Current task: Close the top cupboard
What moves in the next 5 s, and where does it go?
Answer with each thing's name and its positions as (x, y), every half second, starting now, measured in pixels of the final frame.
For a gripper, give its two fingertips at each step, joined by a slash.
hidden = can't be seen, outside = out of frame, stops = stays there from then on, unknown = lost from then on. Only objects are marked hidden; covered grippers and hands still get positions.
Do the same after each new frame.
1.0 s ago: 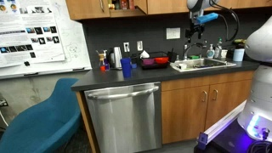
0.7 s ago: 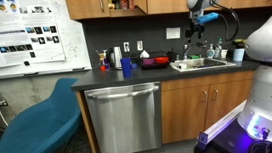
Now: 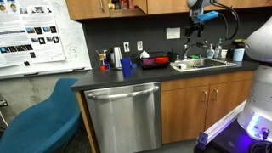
gripper: (199, 38)/(189, 41) (193, 27)/(184, 29) (182, 16)/(173, 16) (163, 11)/(156, 11) (158, 7)/(151, 7) (156, 4)/(148, 4) outside outside outside outside outside

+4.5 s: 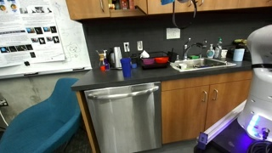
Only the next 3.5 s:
wooden cupboard door: (141, 5) (140, 5) (140, 5) (140, 5) (137, 5) (132, 5) stops
gripper: outside outside outside/(135, 1) (138, 1)/(131, 4) (133, 2)/(126, 6) (126, 4)/(119, 8) (126, 7)/(119, 13) (134, 13)/(127, 19)

